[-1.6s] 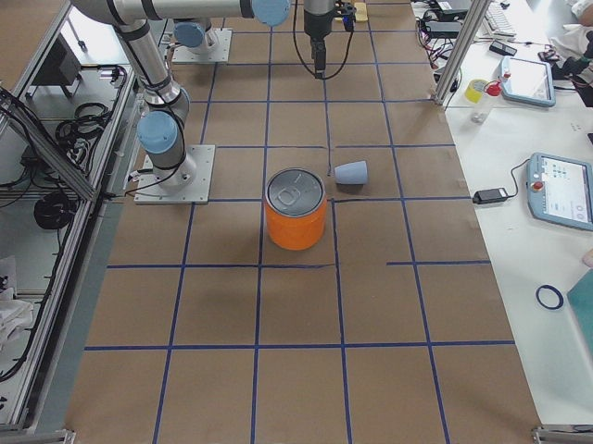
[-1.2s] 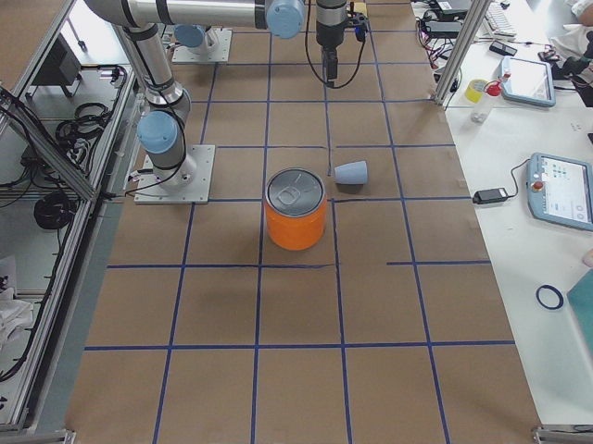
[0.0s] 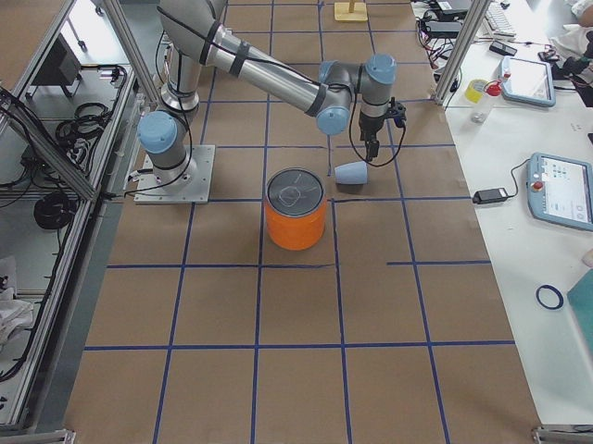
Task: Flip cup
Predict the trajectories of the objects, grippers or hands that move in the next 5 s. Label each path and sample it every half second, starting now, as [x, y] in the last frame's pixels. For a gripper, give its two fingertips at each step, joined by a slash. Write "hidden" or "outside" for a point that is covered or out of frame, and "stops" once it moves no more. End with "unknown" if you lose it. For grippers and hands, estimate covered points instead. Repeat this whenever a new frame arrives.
light blue cup: [351, 173] [351, 173] [351, 173] [351, 173] [352, 172] [352, 170] [347, 139] [341, 101] [336, 86] [334, 86] [331, 86]
left gripper: [372, 161]/[370, 145] [370, 170]/[368, 154] [368, 179]/[366, 163] [366, 181]/[365, 167] [366, 180]/[365, 167] [367, 179]/[366, 166] [360, 144]/[356, 132] [352, 100]/[344, 91] [347, 82]/[336, 75] [343, 81]/[330, 76] [339, 79]/[325, 77]

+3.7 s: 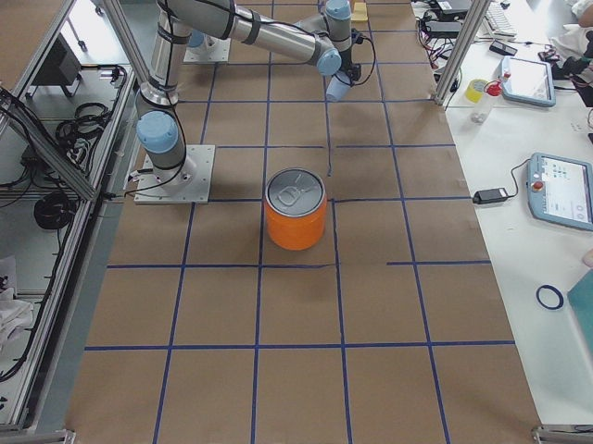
left gripper: [349, 83]/[339, 75] [345, 82]/[334, 76] [341, 80]/[328, 76] [337, 79]/[322, 77] [337, 79]/[322, 77] [337, 77]/[320, 74] [336, 75]/[316, 68] [335, 73]/[313, 63] [329, 69]/[310, 56] [320, 64]/[307, 48] [317, 64]/[308, 47]

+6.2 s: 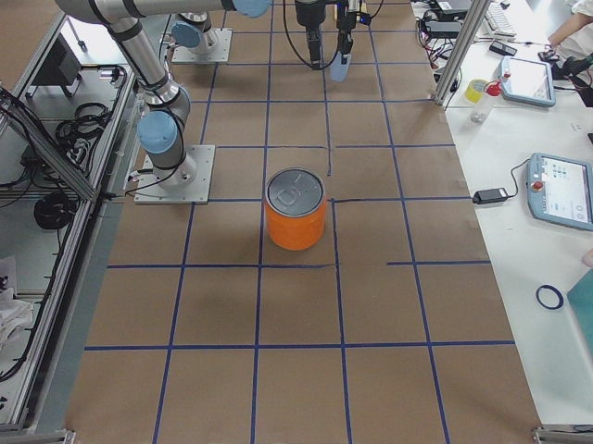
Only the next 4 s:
light blue cup: [340, 67] [349, 42] [358, 21] [357, 29] [356, 36] stops
right gripper: [345, 63]/[342, 58] [352, 41]/[351, 35] [359, 22]/[359, 15] [359, 29]/[359, 22] [359, 35]/[359, 29] outside outside outside outside

